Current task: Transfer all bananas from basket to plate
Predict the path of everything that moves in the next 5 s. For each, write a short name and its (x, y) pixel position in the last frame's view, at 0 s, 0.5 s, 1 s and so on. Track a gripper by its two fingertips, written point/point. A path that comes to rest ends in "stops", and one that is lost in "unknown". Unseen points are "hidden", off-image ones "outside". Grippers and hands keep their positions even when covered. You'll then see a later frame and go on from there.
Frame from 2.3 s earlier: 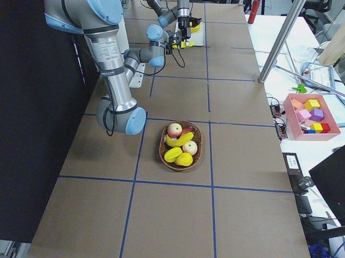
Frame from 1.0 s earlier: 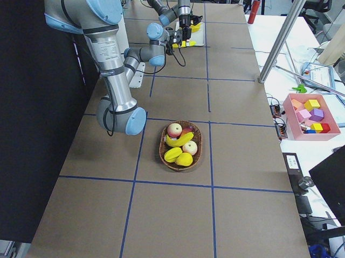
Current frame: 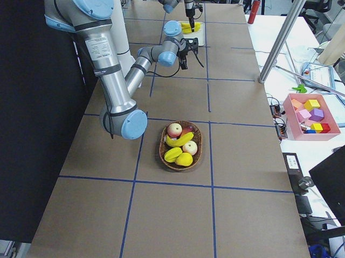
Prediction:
robot's right gripper: (186, 55)/(186, 68) (188, 59)/(189, 71) (190, 64)/(190, 77) (188, 84)/(190, 97) (181, 105)/(183, 119) (175, 126)/(175, 141) (178, 130)/(177, 146) (175, 133)/(175, 148) (175, 135)/(176, 149) (176, 137)/(176, 147) (178, 138)/(178, 138)

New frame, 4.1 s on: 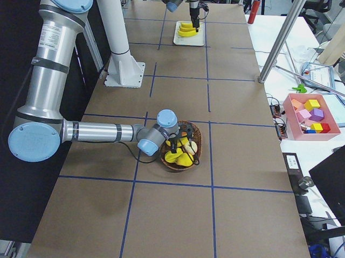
yellow banana: (179, 142) (179, 141) (180, 140) (180, 140) (180, 139) (181, 139) (181, 139) (183, 135) (188, 128) (192, 117) (193, 88)
robot's right gripper: (175, 135)/(176, 149) (176, 139)/(176, 144) (178, 138)/(178, 138) (179, 135)/(179, 139) (181, 131)/(181, 145) (181, 131)/(181, 145) (181, 134)/(181, 145) (182, 137)/(182, 143) (186, 132)/(187, 140) (194, 112)/(195, 120) (199, 82)/(200, 88)

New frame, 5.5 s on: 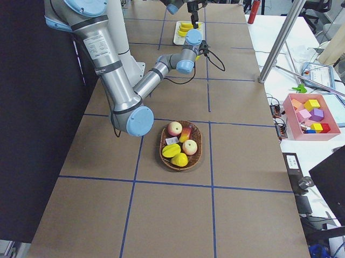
yellow banana: (194, 58) (183, 47) (182, 44) stops
robot's left gripper: (195, 30)/(197, 29) (189, 33)/(190, 30) (186, 36)/(188, 31) (183, 42)/(185, 36) (181, 43)/(183, 38) (181, 44)/(183, 39) (181, 45)/(183, 40) (181, 45)/(184, 40) (182, 46)/(183, 43) stops
robot's right gripper: (185, 59)/(187, 65) (173, 48)/(175, 53) (173, 45)/(175, 51) stops

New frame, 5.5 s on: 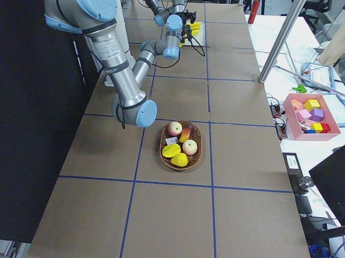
yellow banana: (181, 44) (181, 43) (183, 43) (186, 42) (188, 40) (189, 37) (190, 34) stops
robot's left gripper: (182, 46)/(183, 43) (184, 45)/(185, 43) (185, 45)/(187, 43) (187, 45)/(189, 43) (194, 41)/(196, 39) (196, 28)/(198, 27) (198, 24)/(198, 24) (198, 25)/(199, 25) (196, 31)/(197, 32) (194, 32)/(194, 33) (195, 29)/(195, 31)
robot's right gripper: (172, 38)/(175, 51) (172, 37)/(175, 50) (170, 36)/(173, 49) (174, 33)/(177, 47) (185, 33)/(187, 47) (198, 39)/(200, 55) (205, 42)/(205, 58) (207, 46)/(207, 62) (209, 49)/(208, 65) (209, 51)/(209, 66) (210, 52)/(210, 67)

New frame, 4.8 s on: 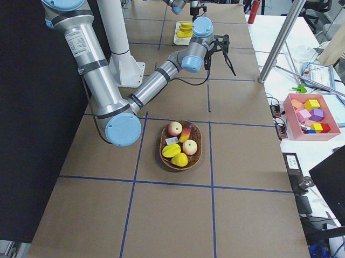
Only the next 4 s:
robot's left gripper: (194, 31)/(195, 32) (196, 25)/(197, 27) (199, 17)/(199, 18) outside/(202, 2) outside outside stops
robot's right gripper: (210, 51)/(209, 67) (212, 54)/(211, 70) (215, 75)/(215, 91) (217, 107)/(222, 123) (206, 137)/(211, 156) (195, 151)/(199, 171) (195, 157)/(199, 177) (195, 157)/(197, 177) (190, 159)/(190, 179)

